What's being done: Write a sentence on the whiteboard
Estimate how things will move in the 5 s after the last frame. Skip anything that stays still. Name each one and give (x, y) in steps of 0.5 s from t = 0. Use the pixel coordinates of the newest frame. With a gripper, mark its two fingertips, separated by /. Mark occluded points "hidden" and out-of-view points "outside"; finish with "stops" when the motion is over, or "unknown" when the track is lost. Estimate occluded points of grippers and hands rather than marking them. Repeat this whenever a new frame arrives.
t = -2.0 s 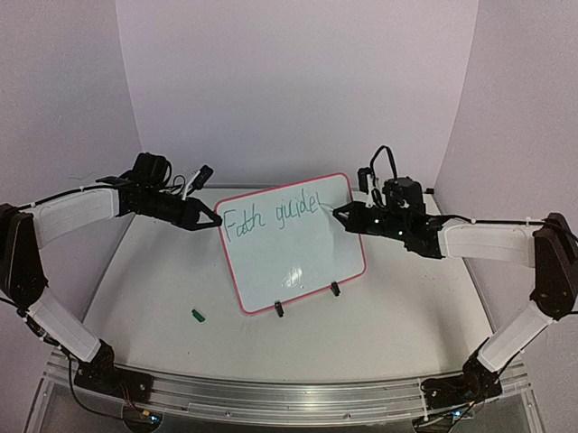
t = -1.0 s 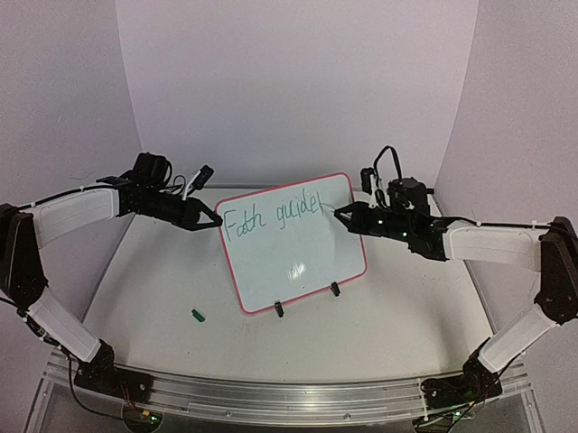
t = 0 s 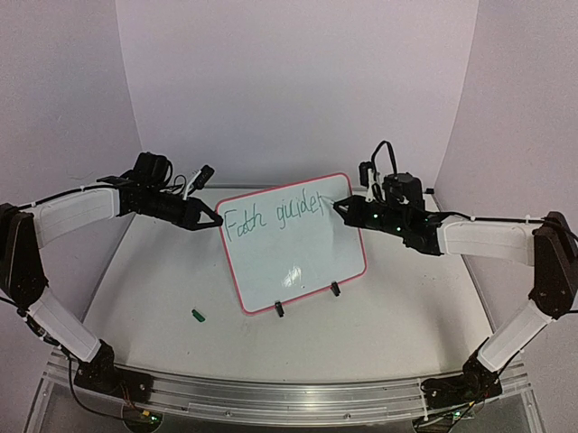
white marker pen: (336, 205) (347, 198) (355, 198) (328, 238) (285, 277) (264, 277) (263, 270) (264, 268) (272, 271) (275, 264) (273, 265)
right gripper: (334, 202)/(333, 207) (345, 196)/(344, 201) (354, 195)/(352, 201) (325, 236)/(324, 241) (282, 274)/(281, 280) (261, 274)/(260, 280) (260, 267)/(259, 273) (261, 265)/(260, 271) (269, 268)/(268, 274) (272, 261)/(271, 267) (271, 262)/(270, 268)

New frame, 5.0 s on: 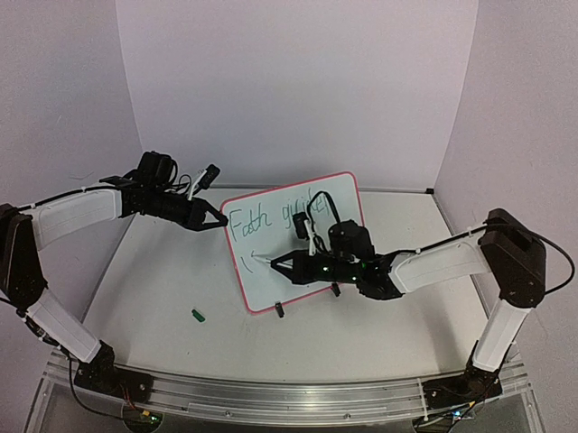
white marker pen: (274, 263) (271, 286) (271, 286) (280, 269) (283, 264) (282, 269) (285, 270) (284, 262) (289, 258) stops
right gripper: (271, 261)/(270, 266) (268, 283)/(267, 290) (268, 283)/(267, 290) (277, 265)/(276, 272) (280, 262)/(280, 267) (279, 267)/(279, 272) (282, 267)/(281, 273) (281, 259)/(280, 265) (286, 255)/(285, 261) (288, 256)/(287, 262) (288, 260)/(287, 266)

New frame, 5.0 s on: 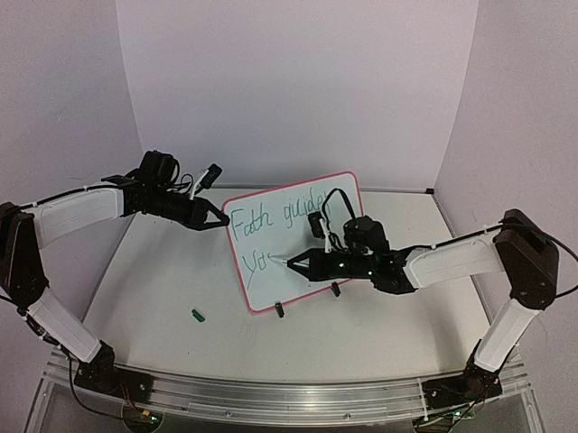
white marker pen: (290, 262) (294, 269) (297, 258) (297, 258) (300, 266) (303, 248) (299, 252) (302, 255) (305, 264) (303, 259) (303, 253)
right gripper: (288, 260)/(287, 266) (292, 266)/(291, 272) (294, 255)/(293, 261) (294, 256)/(293, 261) (297, 263)/(296, 269) (300, 245)/(299, 251) (296, 249)/(295, 254) (299, 253)/(298, 258) (303, 262)/(302, 267) (302, 256)/(301, 262) (301, 251)/(300, 256)

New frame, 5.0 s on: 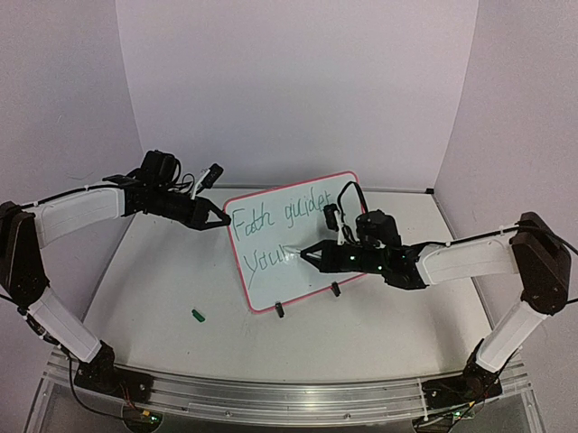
white marker pen: (303, 253) (305, 253) (308, 244) (326, 243) (324, 250) (322, 247) (323, 246) (325, 249) (326, 253) (326, 252) (331, 255)
right gripper: (301, 251)/(300, 256) (303, 249)/(302, 255) (306, 242)/(305, 247) (324, 241)/(323, 246) (322, 248)/(321, 254) (320, 244)/(319, 250) (321, 244)/(320, 249) (323, 246)/(322, 252) (324, 250)/(323, 255) (325, 249)/(324, 255) (329, 253)/(328, 258)

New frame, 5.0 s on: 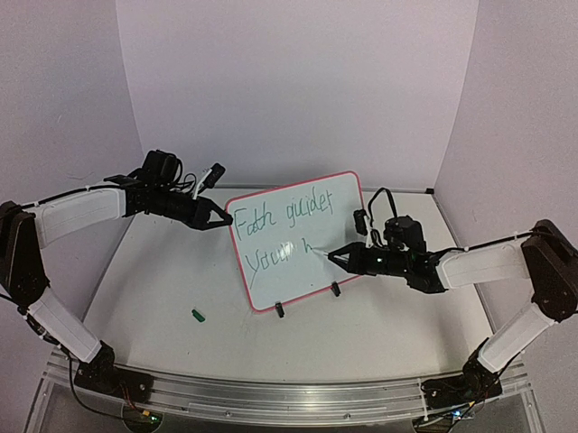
white marker pen: (331, 256) (333, 244) (337, 237) (339, 243) (336, 245) (337, 252) (337, 245) (338, 246) (341, 249) (344, 237) (342, 240)
right gripper: (329, 253)/(328, 259) (331, 241)/(329, 247) (335, 235)/(334, 240) (337, 241)/(336, 246) (334, 243)/(334, 248) (335, 249)/(334, 255) (335, 242)/(334, 248) (336, 244)/(336, 249) (339, 246)/(338, 252) (342, 235)/(341, 240) (340, 238)/(339, 243)

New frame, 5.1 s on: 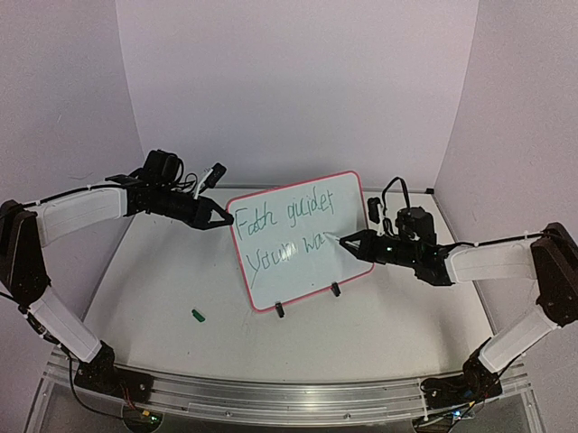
white marker pen: (341, 241) (344, 248) (349, 237) (349, 242) (348, 249) (349, 249) (352, 245) (353, 245) (354, 248) (353, 248) (369, 229)
right gripper: (340, 238)/(339, 244) (342, 247)/(341, 251) (347, 235)/(346, 240) (347, 240)/(346, 245) (347, 246)/(346, 251) (348, 246)/(347, 252) (350, 243)/(349, 249) (352, 243)/(351, 248) (352, 245)/(351, 251) (351, 245)/(350, 251) (368, 227)/(367, 233)

